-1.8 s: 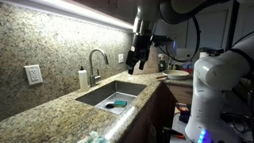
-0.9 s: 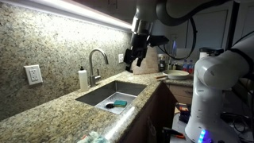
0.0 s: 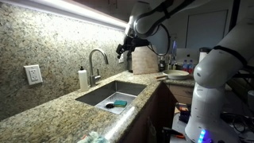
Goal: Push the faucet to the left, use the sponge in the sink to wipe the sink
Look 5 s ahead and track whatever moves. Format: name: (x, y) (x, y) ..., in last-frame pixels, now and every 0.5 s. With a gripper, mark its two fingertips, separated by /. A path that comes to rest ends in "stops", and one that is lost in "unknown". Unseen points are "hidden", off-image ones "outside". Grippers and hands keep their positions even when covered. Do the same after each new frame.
gripper: (128, 57)/(119, 59) (122, 51)/(113, 52) (122, 58)/(113, 59) (123, 59)/(114, 60) (120, 60)/(111, 61) (118, 59)/(108, 60) (121, 52)/(113, 52) (115, 48)/(106, 45) (118, 59)/(110, 57) (115, 63)/(107, 61) (111, 50)/(102, 48)

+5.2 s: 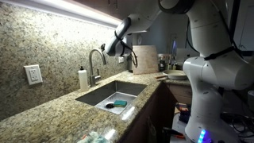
gripper: (111, 52)/(102, 51) (119, 60)/(110, 59) (112, 54)/(102, 53) (110, 54)/(100, 54) (100, 56)/(90, 56) (106, 56)/(96, 55) (104, 56)/(94, 56) (99, 58)/(88, 58) (84, 56)/(71, 54) (68, 57)/(53, 56) (70, 50)/(54, 46)

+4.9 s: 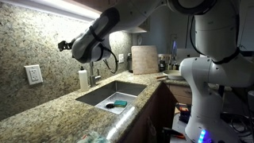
gripper: (74, 52)/(60, 50) (72, 66)/(55, 62) (104, 77)/(92, 76) (119, 70)/(107, 71) (119, 70)/(108, 71) (122, 77)/(112, 78) (125, 82)/(115, 83) (124, 82)/(115, 84) (124, 86)/(115, 87) (124, 94)/(117, 97) (125, 95)/(119, 99)

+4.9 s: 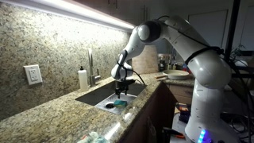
green and yellow sponge: (120, 104) (120, 104) (120, 104) (120, 104) (120, 104) (119, 104) (118, 104) (115, 104) (109, 104) (109, 106) (112, 106)
gripper: (126, 95)/(119, 98) (122, 100)/(115, 103) (122, 101)/(116, 105) (120, 99)/(115, 104) (120, 101)/(115, 106) (118, 103)/(114, 106) (115, 105)/(114, 106) (112, 106)/(112, 106) (103, 107)/(103, 107) (108, 105)/(105, 107) (114, 99)/(108, 103)

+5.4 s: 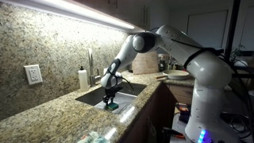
green and yellow sponge: (112, 106) (112, 106) (112, 107) (112, 107) (115, 106) (121, 103) (123, 102) (125, 99) (126, 96) (123, 96) (122, 96)
gripper: (112, 102)/(107, 105) (112, 103)/(111, 104) (112, 106)/(112, 106) (112, 107)/(112, 107) (115, 106)/(115, 106) (121, 103)/(121, 103) (122, 102)/(122, 102) (126, 98)/(126, 98) (125, 96)/(125, 96) (117, 95)/(117, 95) (113, 94)/(113, 94)

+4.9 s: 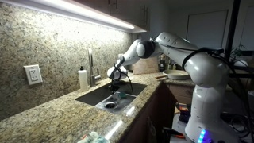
gripper: (113, 94)/(113, 94) (121, 94)/(118, 95) (123, 95)/(122, 95) (125, 96)/(125, 96) (124, 97)/(124, 97) (121, 96)/(121, 96) (121, 97)/(121, 97) (115, 97)/(115, 97) (111, 94)/(111, 94) (116, 91)/(116, 91) (124, 95)/(124, 95)

